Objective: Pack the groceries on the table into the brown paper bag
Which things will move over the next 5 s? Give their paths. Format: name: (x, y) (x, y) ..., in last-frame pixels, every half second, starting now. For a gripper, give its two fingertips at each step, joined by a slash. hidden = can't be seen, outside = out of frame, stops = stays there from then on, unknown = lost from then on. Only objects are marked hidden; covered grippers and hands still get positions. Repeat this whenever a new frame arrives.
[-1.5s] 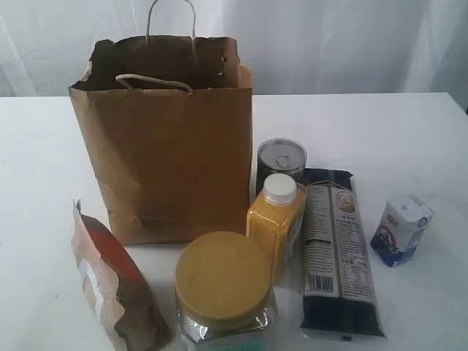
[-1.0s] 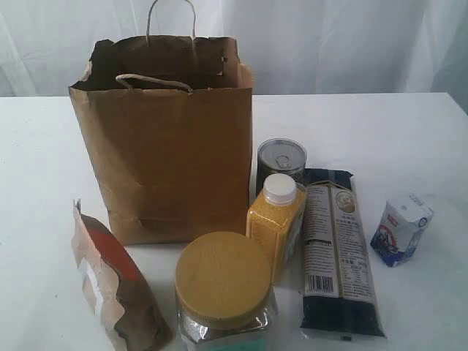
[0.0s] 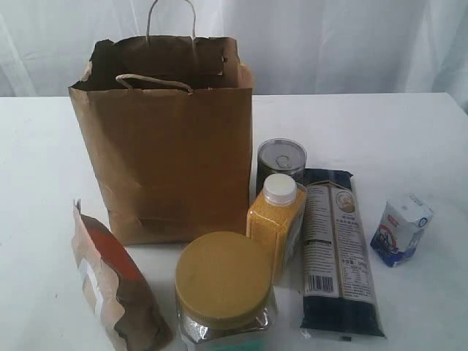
robot's right gripper: outside outside outside outside outside outside (394, 69)/(394, 69) (326, 79)/(326, 79) (300, 117)/(300, 117) (282, 86)/(282, 86) (243, 103)/(243, 103)

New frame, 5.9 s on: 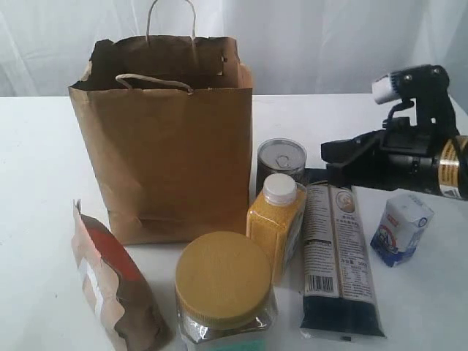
yellow grain bottle with white cap: (276, 229) (276, 229) (276, 229) (276, 229) (276, 229) (276, 229) (277, 229) (277, 228) (275, 227) (274, 226) (284, 196)
robot's right gripper: (322, 150)/(322, 150) (358, 181)/(358, 181) (314, 223)/(342, 195) (300, 239)/(348, 193) (295, 190)/(346, 171) (284, 217)/(331, 187) (266, 237)/(302, 186) (257, 241)/(289, 197) (254, 237)/(282, 195) (253, 235)/(281, 193) (270, 217)/(303, 179)

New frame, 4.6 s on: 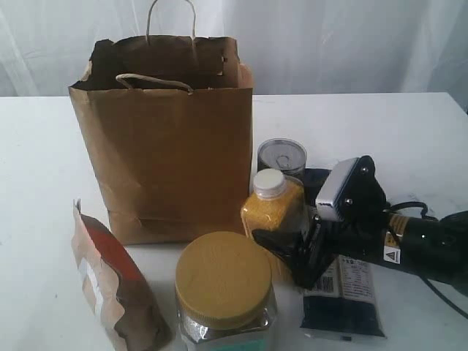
yellow grain bottle with white cap: (274, 225) (287, 189) (310, 100) (250, 24) (176, 15) (171, 38) (173, 48) (178, 56) (189, 72) (182, 67) hidden
robot's right gripper: (255, 231)/(284, 190) (272, 211)/(308, 175) (282, 100)/(332, 61) outside outside (123, 11)/outside (129, 29)/(175, 4) (136, 38)/(181, 13) (146, 48)/(192, 28) (140, 46)/(187, 29) (124, 36)/(185, 16)

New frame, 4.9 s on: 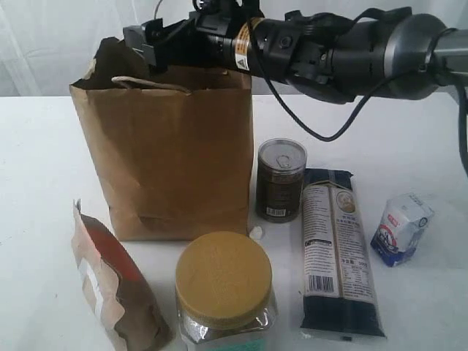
dark can with silver lid: (281, 180) (281, 180) (281, 180) (281, 180) (281, 180) (281, 180) (286, 176) (294, 166) (315, 102) (276, 22) (186, 15)
brown paper bag with handles: (167, 138) (138, 140) stops
robot's right gripper: (126, 35)/(187, 19) (134, 15)/outside outside (289, 153)/(345, 105) (250, 153)/(303, 117) (260, 176)/(301, 150) (265, 178)/(305, 154) (274, 161)/(317, 136) (310, 90)/(364, 64) outside outside

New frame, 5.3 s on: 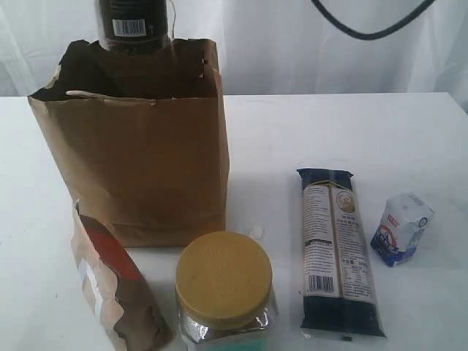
dark can with silver lid: (132, 10) (169, 50) (178, 76) (192, 85) (194, 88) (195, 91) hidden hidden hidden hidden hidden
robot's right gripper: outside (142, 29)/outside (153, 72)/(186, 36) (175, 86)/(206, 49) (176, 91)/(206, 55) (176, 92)/(206, 56) (166, 89)/(211, 48) (168, 49)/(220, 5) (269, 86)/(320, 30) (320, 150)/(338, 138) (299, 311)/(299, 311)

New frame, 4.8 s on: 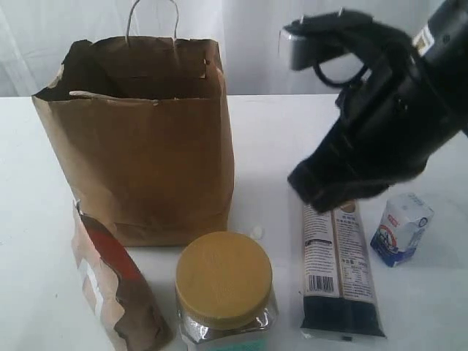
clear jar with gold lid: (225, 301) (225, 301) (225, 301) (217, 278) (210, 259) (209, 255) (208, 252) (207, 252) (207, 252) (206, 252) (203, 243)
robot's right gripper: (312, 207)/(312, 207) outside outside (227, 348)/(227, 348) (244, 314)/(244, 314) (296, 289)/(296, 288) (243, 319)/(304, 268) (215, 289)/(277, 229) (190, 286)/(249, 231) (182, 290)/(238, 233) (179, 266)/(233, 219)

